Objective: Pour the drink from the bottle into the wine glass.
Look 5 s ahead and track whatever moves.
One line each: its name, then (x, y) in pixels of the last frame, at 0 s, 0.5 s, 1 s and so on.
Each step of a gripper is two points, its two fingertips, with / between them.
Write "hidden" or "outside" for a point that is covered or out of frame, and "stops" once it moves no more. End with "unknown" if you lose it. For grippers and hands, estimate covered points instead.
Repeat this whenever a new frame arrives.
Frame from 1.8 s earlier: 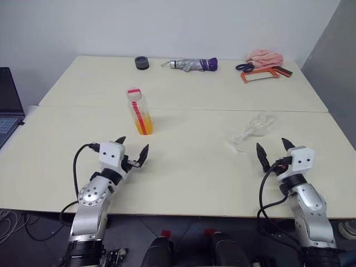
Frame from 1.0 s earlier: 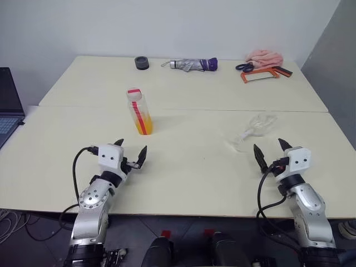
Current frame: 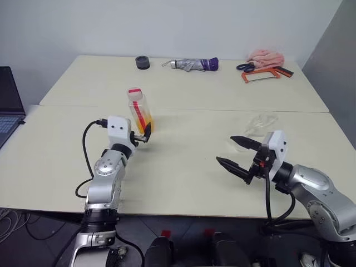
clear bottle with red stripe: (140, 113) (140, 113) (140, 113) (140, 113) (139, 113) (140, 112) (149, 114) (154, 116) (154, 115) (156, 115) (183, 129)
bottle cap with red stripe: (135, 93) (135, 93) (135, 93) (135, 93) (134, 93) (136, 92) (145, 95) (150, 97) (150, 97) (153, 97) (182, 110)
left gripper: (125, 119)/(150, 122) (128, 108)/(154, 110) (128, 101)/(154, 103) (127, 100)/(152, 102) (128, 100)/(147, 101) (131, 100)/(147, 101) (140, 103)/(157, 103) (144, 103)/(165, 105) (144, 102)/(166, 105) (149, 102)/(166, 104) (187, 115)/(196, 124)
right gripper: (216, 157)/(230, 137) (212, 152)/(226, 131) (209, 148)/(223, 127) (202, 143)/(216, 120) (199, 142)/(212, 119) (197, 142)/(211, 119) (197, 143)/(210, 120) (197, 143)/(210, 120) (197, 143)/(210, 120) (197, 142)/(210, 120) (199, 135)/(215, 112)

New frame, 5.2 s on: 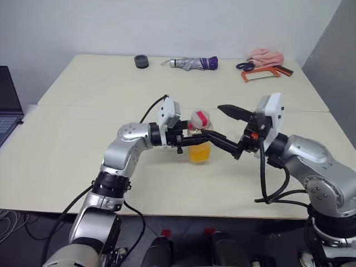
clear bottle with red stripe: (199, 139) (206, 145) (207, 148) (212, 147) (217, 143) (219, 141) (218, 141) (215, 140) (218, 138) (220, 136) (221, 136)
bottle cap with red stripe: (200, 118) (208, 126) (211, 132) (216, 129) (223, 126) (225, 124) (224, 124) (221, 122) (224, 120) (227, 119) (228, 118)
left gripper: (210, 125)/(214, 138) (216, 132)/(220, 147) (219, 136)/(222, 153) (223, 134)/(226, 150) (228, 130)/(231, 146) (230, 128)/(233, 144) (228, 128)/(232, 144) (226, 127)/(230, 143) (228, 125)/(232, 141) (231, 124)/(235, 140) (232, 123)/(236, 139)
right gripper: (201, 130)/(217, 107) (191, 129)/(206, 108) (196, 139)/(200, 121) (201, 134)/(209, 119) (205, 125)/(223, 113) (209, 118)/(229, 110) (212, 118)/(225, 109) (217, 132)/(225, 113) (216, 125)/(227, 111) (216, 118)/(230, 110) (215, 115)/(230, 108)

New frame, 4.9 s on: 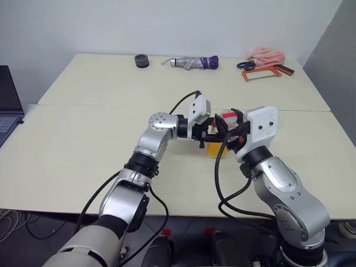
clear bottle with red stripe: (222, 135) (217, 137) (214, 139) stops
bottle cap with red stripe: (229, 118) (224, 119) (219, 121) stops
left gripper: (233, 123)/(236, 139) (228, 124)/(232, 140) (224, 126)/(228, 142) stops
right gripper: (215, 113)/(231, 108) (215, 121)/(229, 106) (211, 132)/(226, 109) (211, 129)/(229, 108) (211, 127)/(231, 107) (213, 127)/(232, 108) (215, 129)/(234, 109) (217, 129)/(235, 109) (219, 129)/(238, 109) (216, 131)/(234, 110) (207, 130)/(224, 108)

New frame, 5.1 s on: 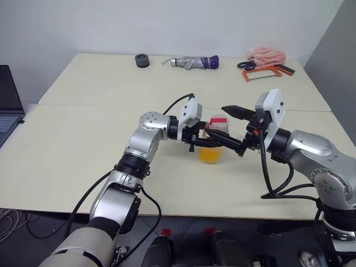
clear bottle with red stripe: (214, 140) (214, 140) (212, 140) (211, 141) (190, 127) (144, 98) (121, 107) (120, 108) (120, 108) (120, 108) (115, 109)
bottle cap with red stripe: (219, 122) (219, 122) (230, 117) (264, 135) (287, 170) (289, 173) (293, 174) (291, 173) (290, 172) (290, 173) (286, 171)
left gripper: (224, 127)/(228, 144) (224, 127)/(228, 143) (223, 127)/(227, 143) (221, 127)/(224, 143) (194, 114)/(202, 125) (136, 87)/(153, 88) (112, 93)/(128, 95) (110, 107)/(135, 109) (110, 121)/(136, 124) (143, 130)/(162, 142) (171, 136)/(182, 156)
right gripper: (205, 130)/(221, 108) (208, 123)/(216, 112) (219, 119)/(229, 107) (252, 134)/(264, 126) (251, 157)/(266, 148) (197, 137)/(212, 115) (157, 141)/(170, 117) (162, 147)/(174, 124) (179, 154)/(191, 131) (227, 137)/(232, 128) (248, 129)/(249, 125)

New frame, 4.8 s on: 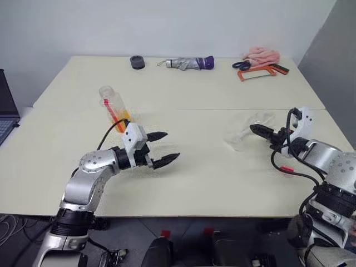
clear wine glass: (251, 129) (251, 129) (251, 129) (256, 114) (256, 116) (231, 112) (208, 108) (196, 111) (191, 112) (194, 112) (196, 112)
left gripper: (168, 133)/(180, 153) (175, 140)/(184, 161) (181, 146)/(189, 169) (182, 145)/(190, 167) (180, 144)/(188, 165) (164, 136)/(176, 154) (152, 127)/(167, 144) (147, 120)/(164, 137) (145, 114)/(164, 130) (113, 138)/(137, 144) (108, 124)/(131, 129)
right gripper: (250, 127)/(251, 125) (246, 132)/(244, 126) (241, 136)/(237, 129) (243, 126)/(243, 121) (242, 127)/(245, 125) (217, 122)/(222, 121) (194, 121)/(202, 117) (182, 129)/(196, 120) (188, 140)/(202, 129) (197, 164)/(207, 141) (188, 167)/(198, 142)

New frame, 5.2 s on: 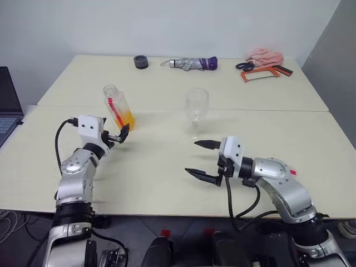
clear bottle with red stripe: (119, 108) (119, 108) (117, 108) (133, 103) (162, 82) (168, 79) (172, 77) (175, 74) (177, 68) (177, 64) (177, 64)
left gripper: (106, 118)/(129, 123) (106, 113)/(128, 117) (110, 111)/(126, 113) (126, 107)/(141, 111) (155, 81)/(166, 88) (159, 80)/(168, 82) (164, 78)/(170, 72) (169, 77)/(172, 63) (169, 71)/(172, 56) (170, 66)/(173, 52) (170, 66)/(173, 52)
right gripper: (185, 169)/(194, 143) (178, 167)/(186, 140) (177, 165)/(186, 137) (185, 152)/(196, 126) (196, 131)/(214, 111) (207, 127)/(226, 107) (219, 127)/(237, 105) (231, 126)/(249, 102) (226, 131)/(242, 107) (226, 129)/(243, 105) (226, 128)/(241, 105)

